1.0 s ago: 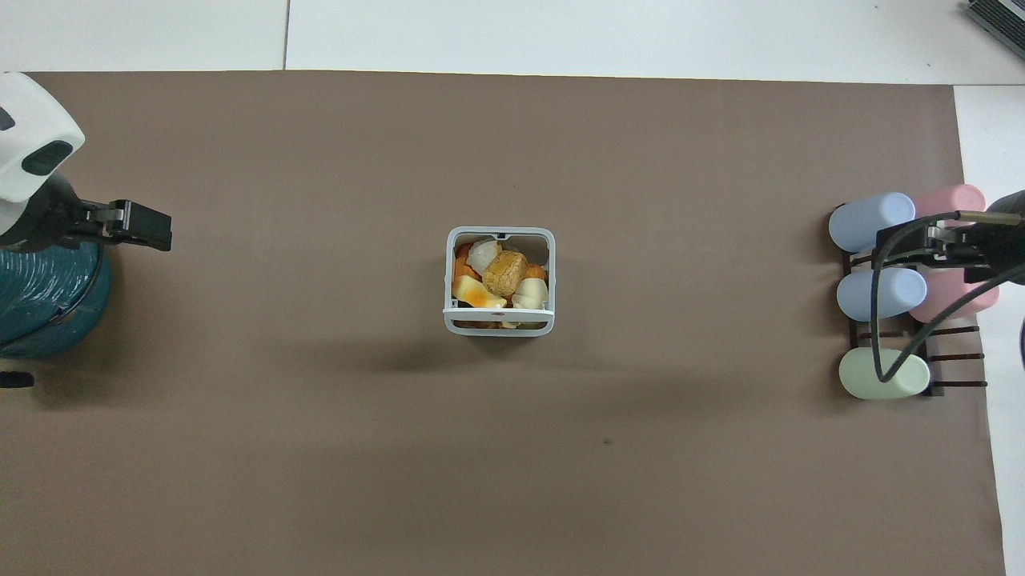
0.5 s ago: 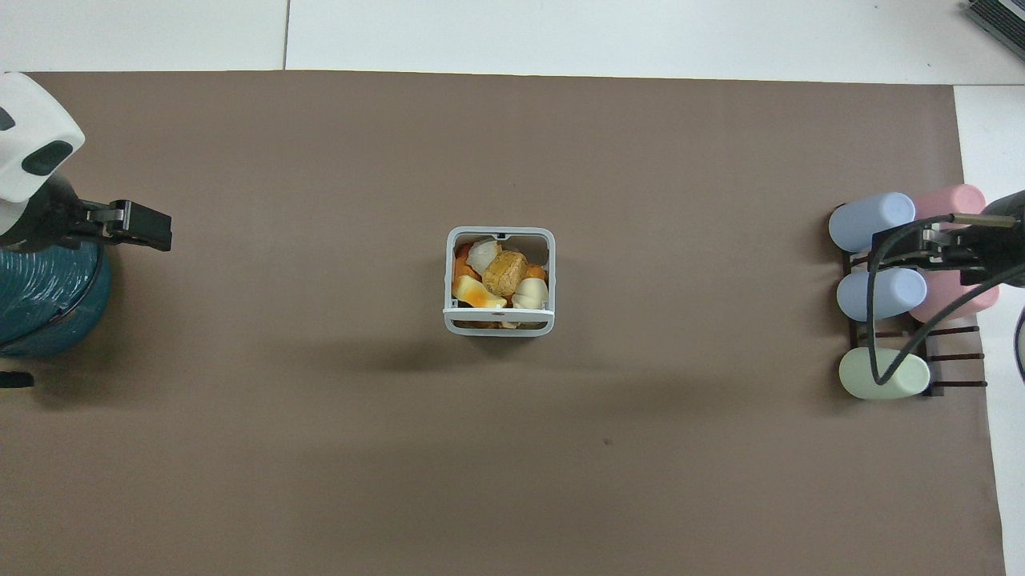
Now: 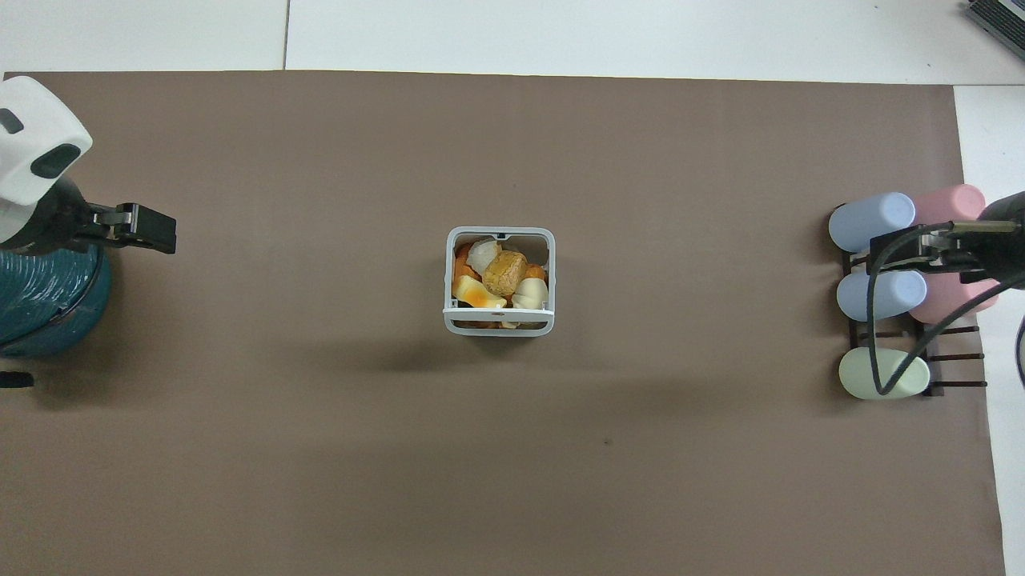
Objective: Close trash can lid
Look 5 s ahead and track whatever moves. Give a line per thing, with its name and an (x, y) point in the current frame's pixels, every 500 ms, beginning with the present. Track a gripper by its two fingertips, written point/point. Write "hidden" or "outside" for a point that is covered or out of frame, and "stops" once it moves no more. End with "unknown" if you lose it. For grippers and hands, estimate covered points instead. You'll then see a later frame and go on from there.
white trash can lid: (500, 318) (500, 318) (500, 318) (500, 318) (500, 307) (500, 288) stops
robot's left gripper: (167, 241)/(81, 241) (290, 287)/(278, 288) (394, 334)/(393, 334) (463, 351)/(462, 351) (484, 309)/(483, 309) (481, 269)/(481, 269) (482, 259)/(481, 259) (488, 250)/(487, 250) (489, 250)/(488, 250) (479, 247)/(478, 247) (373, 216)/(372, 217)
robot's right gripper: (960, 267)/(875, 262) (980, 274)/(894, 278) stops

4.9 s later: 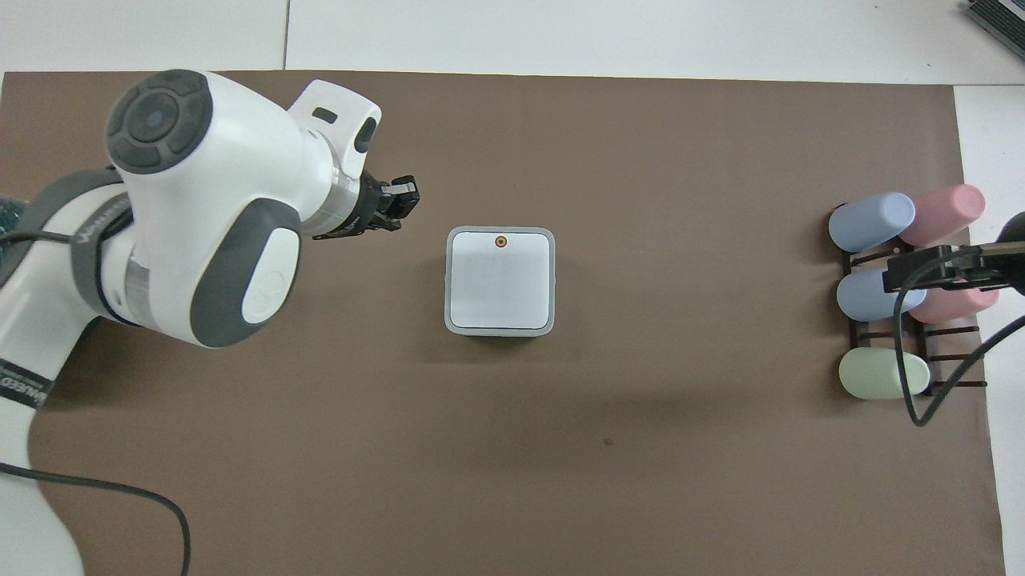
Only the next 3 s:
robot's left gripper: (391, 219)/(390, 219) (210, 224)/(209, 224) (142, 257)/(128, 258) (169, 252)/(87, 256) (173, 245)/(86, 250) (171, 237)/(85, 243) (167, 236)/(80, 241)

